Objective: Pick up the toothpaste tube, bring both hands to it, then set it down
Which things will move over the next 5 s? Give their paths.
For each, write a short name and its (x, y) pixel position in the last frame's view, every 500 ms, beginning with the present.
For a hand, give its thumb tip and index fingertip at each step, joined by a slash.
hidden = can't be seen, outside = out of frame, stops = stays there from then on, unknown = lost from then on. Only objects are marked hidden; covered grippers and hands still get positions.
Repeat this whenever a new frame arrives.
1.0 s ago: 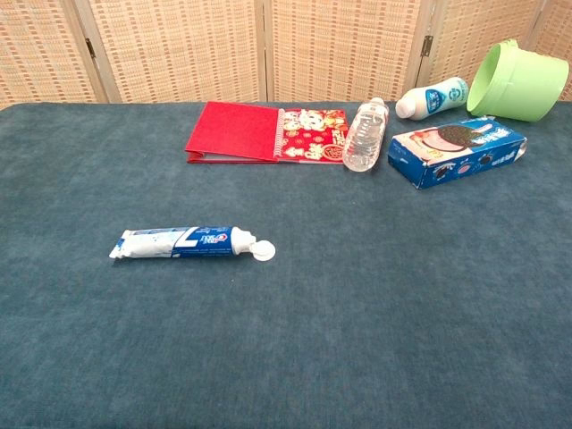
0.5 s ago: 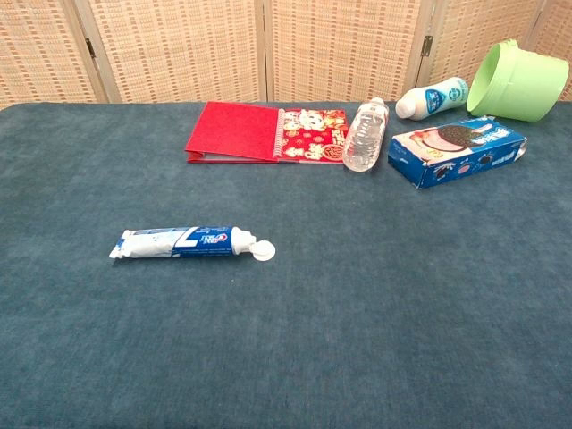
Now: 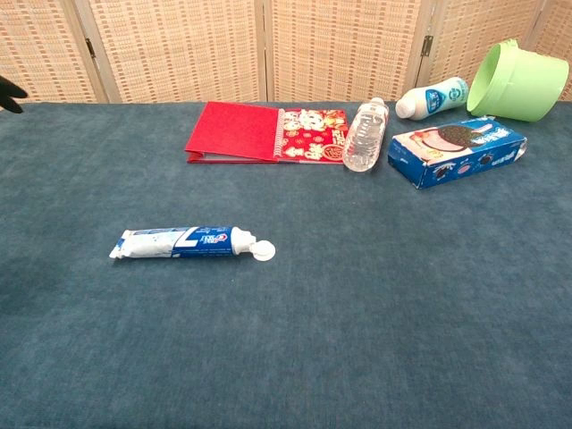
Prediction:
blue and white toothpaste tube: (188, 243) (188, 243) (188, 243) (188, 243) (188, 242) (189, 237) (191, 214) (215, 174) (260, 144) (297, 122) (303, 123)
left robot hand: (0, 161)/(27, 95) (90, 212)/(127, 147) (139, 246)/(174, 191) (155, 258)/(182, 217) (167, 257)/(187, 225) (170, 251)/(183, 224) (172, 229)/(182, 202) (188, 194)/(199, 161) (227, 167)/(242, 128) (263, 146)/(280, 102) (267, 150)/(286, 103)
right robot hand: outside outside outside outside outside outside outside outside outside (469, 136)/(515, 0) (416, 126)/(440, 0)

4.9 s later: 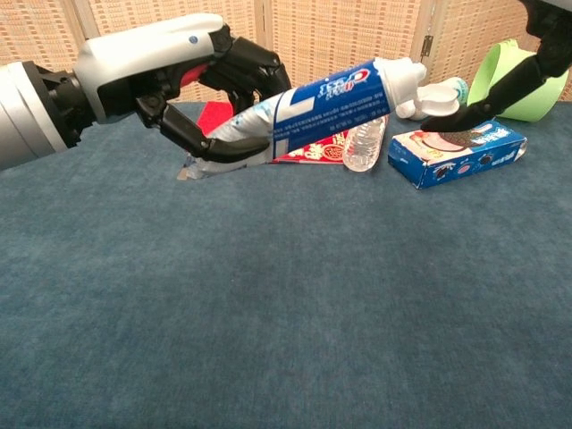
blue and white toothpaste tube: (306, 117) (291, 147) (278, 158) (270, 146) (279, 130) (293, 118) (299, 118) (304, 122) (302, 125) (261, 172) (231, 204)
left robot hand: (268, 143)/(288, 97) (260, 179)/(281, 129) (248, 186)/(267, 141) (241, 175)/(256, 129) (250, 164)/(263, 115) (264, 154)/(277, 103) (269, 149)/(283, 101) (272, 145)/(287, 102) (270, 146)/(285, 103) (237, 185)/(252, 152) (210, 208)/(229, 179)
right robot hand: (422, 126)/(447, 0) (395, 126)/(411, 0) (389, 117)/(394, 0) (374, 47)/(356, 0) (360, 8)/(325, 6) (338, 0)/(305, 14) (308, 0)/(289, 17) (292, 0)/(282, 14) (285, 4)/(261, 3) (440, 1)/(416, 0) outside

